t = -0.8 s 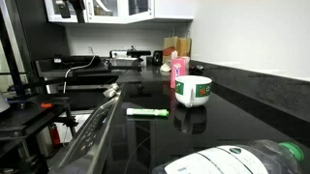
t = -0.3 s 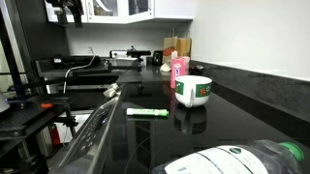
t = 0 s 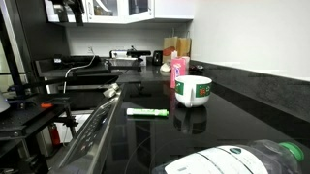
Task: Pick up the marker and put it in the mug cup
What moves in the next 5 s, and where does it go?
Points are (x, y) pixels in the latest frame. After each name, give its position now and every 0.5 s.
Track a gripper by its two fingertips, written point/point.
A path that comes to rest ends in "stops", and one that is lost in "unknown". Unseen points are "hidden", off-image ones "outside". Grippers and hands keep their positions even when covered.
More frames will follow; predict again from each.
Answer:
green and white marker: (147, 112) (147, 112) (147, 112) (147, 112) (147, 112) (147, 112) (147, 110) (138, 97) (128, 66) (145, 46) (169, 42)
gripper: (65, 23)/(80, 26) (78, 27)/(97, 30) (110, 63)/(123, 59) (128, 94)/(137, 84) (136, 113)/(144, 100) (139, 121)/(145, 110) (143, 118)/(145, 115) (136, 104)/(138, 101) (119, 67)/(122, 65) (139, 46)/(141, 43) (165, 44)/(168, 40)

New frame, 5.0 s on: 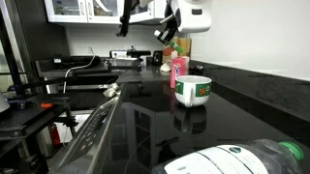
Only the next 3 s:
green and white marker: (169, 42) (175, 47) hidden hidden hidden (192, 88) (193, 88)
gripper: (165, 44)/(168, 40) (174, 47)/(178, 44) (178, 54)/(183, 51) (179, 68)/(184, 66) (177, 68)/(195, 62) (170, 59)/(194, 49) (167, 59)/(191, 49)

